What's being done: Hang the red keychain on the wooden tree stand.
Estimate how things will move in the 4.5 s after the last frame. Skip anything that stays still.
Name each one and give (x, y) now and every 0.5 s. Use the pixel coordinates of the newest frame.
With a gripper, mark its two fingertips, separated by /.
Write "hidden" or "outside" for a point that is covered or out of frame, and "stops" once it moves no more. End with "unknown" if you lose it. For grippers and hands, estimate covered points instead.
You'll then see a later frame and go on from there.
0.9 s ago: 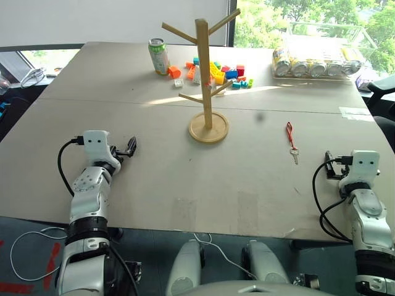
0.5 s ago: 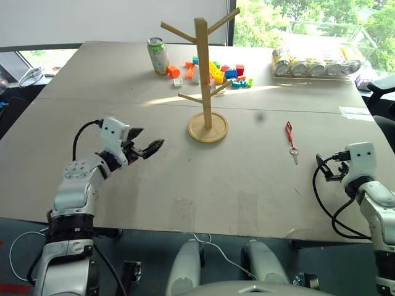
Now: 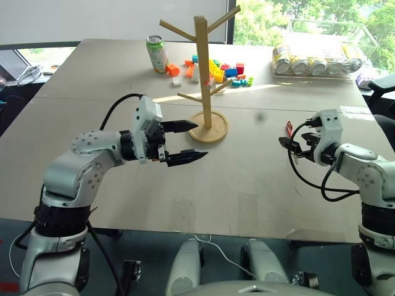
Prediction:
key with red keychain loop: (292, 143) (292, 143) (289, 141) (280, 140) (247, 129) (228, 106) (218, 98) (216, 101) (210, 101) (208, 101)
left gripper: (208, 152)/(199, 126) (209, 154)/(199, 127) (209, 152)/(199, 126) (209, 150)/(197, 125) (203, 149)/(183, 127) (195, 137)/(170, 116) (194, 129)/(167, 110) (192, 127)/(165, 109) (194, 125)/(166, 108) (189, 126)/(163, 109)
right gripper: (279, 139)/(302, 135) (278, 141)/(299, 138) (283, 139)/(289, 137) (276, 138)/(280, 135) (244, 127)/(248, 123) (229, 107)/(233, 103) (220, 99)/(223, 94) (217, 101)/(220, 97) (217, 113)/(228, 98) (226, 134)/(242, 109)

